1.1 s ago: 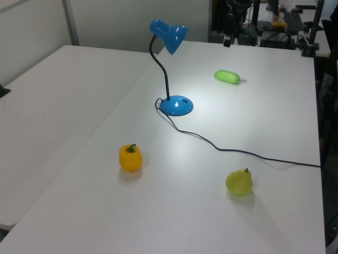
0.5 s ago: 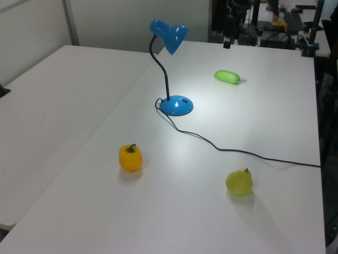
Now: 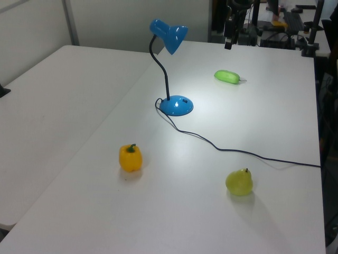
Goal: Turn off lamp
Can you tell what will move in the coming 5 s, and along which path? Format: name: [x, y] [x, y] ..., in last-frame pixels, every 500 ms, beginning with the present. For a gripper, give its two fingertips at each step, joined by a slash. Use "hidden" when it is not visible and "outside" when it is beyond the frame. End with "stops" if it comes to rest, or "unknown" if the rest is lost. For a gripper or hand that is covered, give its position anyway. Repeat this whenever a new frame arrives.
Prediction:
gripper: [233, 43]/[227, 48] [229, 48]/[229, 48] [230, 53]/[230, 53] [226, 64]/[226, 64] [208, 78]/[208, 78] [198, 90]/[198, 90] [192, 97]/[192, 97] [187, 98]/[187, 98] stops

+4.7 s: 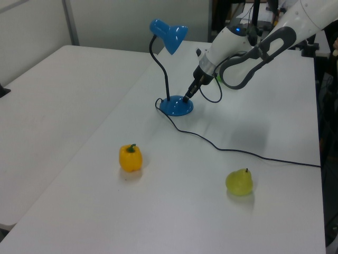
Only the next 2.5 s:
gripper: [185, 100]/[185, 100] [195, 103]/[194, 103] [231, 87]/[229, 91] [257, 47]/[252, 55] [252, 33]/[246, 40] [235, 40]/[229, 47]

